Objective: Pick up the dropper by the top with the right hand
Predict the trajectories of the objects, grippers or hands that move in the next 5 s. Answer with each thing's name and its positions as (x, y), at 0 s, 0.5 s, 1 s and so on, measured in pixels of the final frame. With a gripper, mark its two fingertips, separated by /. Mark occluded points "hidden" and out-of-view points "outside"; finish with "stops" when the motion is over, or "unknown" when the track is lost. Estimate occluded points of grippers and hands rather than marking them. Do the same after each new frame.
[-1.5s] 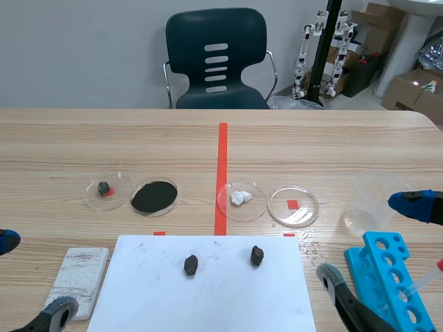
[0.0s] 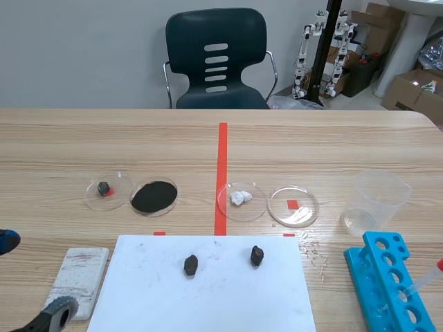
robot's right gripper: outside outside outside outside (421, 273)/outside (410, 273)/outside (409, 275)/outside (416, 289)/outside (430, 281)/outside (431, 269)/outside (441, 268)/outside

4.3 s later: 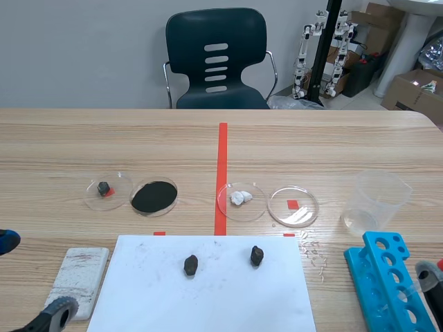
clear plastic dropper with red band: (419, 283) (420, 285) (421, 288) (422, 290) (421, 288) (423, 286) (438, 268) (417, 213) (384, 203) (352, 208) (326, 211)
robot's right gripper: (432, 270)/outside (440, 263)/outside (442, 271)/outside outside outside outside outside outside (377, 180)/(379, 178) (334, 187)/(335, 185) (334, 187)/(335, 185)

